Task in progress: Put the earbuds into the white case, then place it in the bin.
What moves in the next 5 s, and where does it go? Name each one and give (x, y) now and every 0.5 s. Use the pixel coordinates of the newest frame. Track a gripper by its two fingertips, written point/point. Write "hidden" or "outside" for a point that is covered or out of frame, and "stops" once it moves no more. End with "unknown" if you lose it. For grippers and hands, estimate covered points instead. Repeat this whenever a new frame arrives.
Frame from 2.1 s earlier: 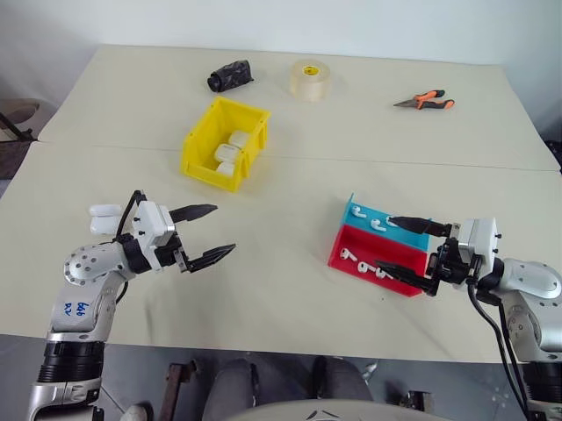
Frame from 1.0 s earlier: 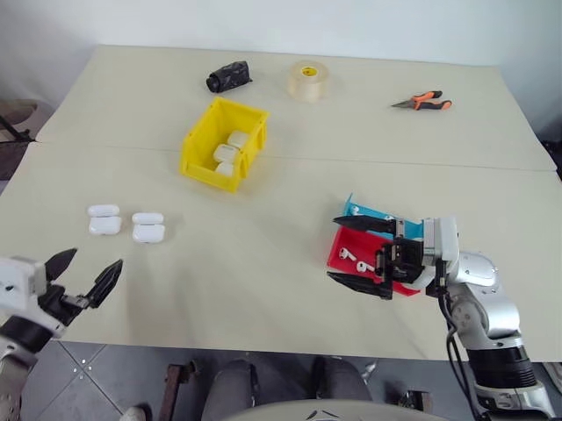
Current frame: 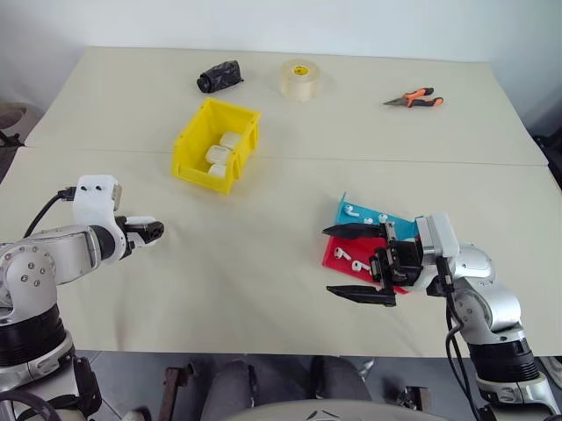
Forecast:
white earbud charging case: (142, 231) (140, 231) (138, 232) (191, 232) (260, 241) (318, 263) stops
left gripper: (151, 228)/(163, 228) (145, 231)/(163, 233) (133, 233)/(157, 236) (189, 225)/(210, 244) (263, 225)/(276, 262) (329, 241)/(330, 288) stops
right gripper: (321, 232)/(326, 287) (323, 231)/(325, 287) (325, 228)/(323, 284) (345, 223)/(340, 277) (395, 235)/(382, 284) (454, 262)/(431, 305) (413, 255)/(389, 291) (386, 257)/(372, 281) (386, 263)/(376, 279) (385, 269)/(381, 278) (381, 266)/(378, 274)

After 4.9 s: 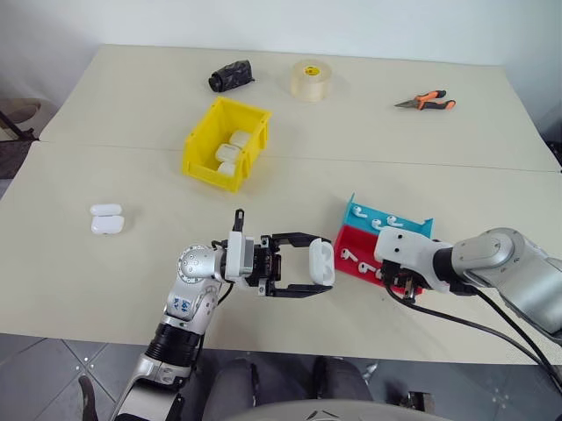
white earbud charging case: (321, 262) (314, 261) (315, 254) (318, 247) (321, 239) (321, 240) (320, 237) (321, 235) (321, 246) (321, 257) (321, 257)
white earbud: (384, 275) (375, 254) (365, 236) (348, 227) (332, 218) (332, 225) (329, 228) (328, 227) (327, 237) (325, 247) (326, 247)
left gripper: (331, 241)/(333, 287) (324, 239)/(325, 285) (325, 234)/(327, 280) (326, 227)/(330, 274) (327, 220)/(333, 268) (327, 221)/(334, 268) (328, 219)/(333, 265) (332, 217)/(331, 264) (331, 227)/(331, 273) (329, 237)/(332, 282) (330, 237)/(334, 283)
right gripper: (383, 271)/(381, 277) (373, 247)/(367, 260) (364, 228)/(357, 241) (347, 218)/(340, 231) (330, 209)/(322, 222) (330, 214)/(322, 230) (327, 211)/(318, 240) (339, 203)/(325, 251) (368, 198)/(354, 239) (396, 194)/(383, 228) (392, 203)/(386, 231)

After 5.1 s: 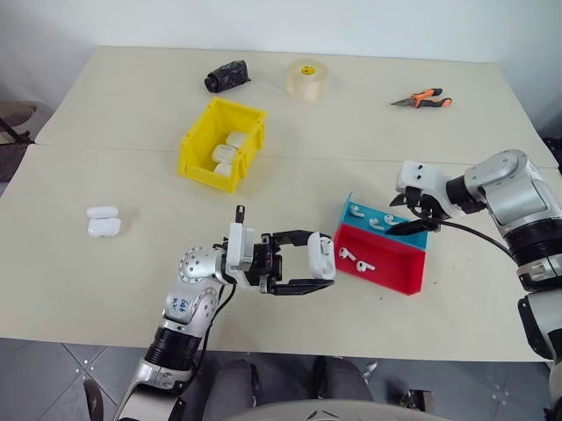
white earbud charging case: (321, 256) (321, 256) (321, 256) (321, 241) (321, 218) (326, 201) (328, 200) (323, 215) (316, 234) (311, 247) (305, 244)
white earbud: (326, 246) (326, 246) (326, 245) (326, 231) (326, 209) (329, 190) (332, 191) hidden hidden hidden hidden
white earbud: (392, 221) (388, 220) (385, 217) (373, 206) (354, 189) (335, 196) (338, 199) hidden hidden hidden hidden
left gripper: (330, 237)/(335, 282) (330, 237)/(334, 282) (330, 236)/(335, 281) (330, 223)/(335, 266) (329, 203)/(335, 241) (332, 186)/(342, 225) (335, 187)/(344, 225) (330, 200)/(337, 238) (322, 217)/(326, 253) (317, 229)/(318, 264) (310, 226)/(313, 262)
right gripper: (389, 205)/(385, 232) (385, 210)/(383, 224) (380, 210)/(379, 221) (368, 199)/(366, 209) (350, 182)/(347, 193) (334, 188)/(329, 200) (338, 189)/(333, 201) (332, 202)/(328, 210) (322, 216)/(320, 222) (318, 228)/(318, 232) (349, 219)/(349, 224)

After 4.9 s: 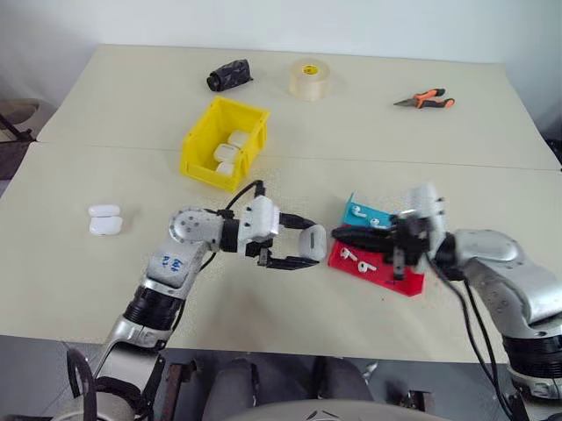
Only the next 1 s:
white earbud charging case: (313, 243) (261, 201) (206, 148)
left gripper: (320, 226)/(320, 261) (259, 189)/(272, 213) (195, 143)/(222, 153)
right gripper: (332, 231)/(332, 235) (359, 209)/(351, 227) (373, 196)/(354, 231)

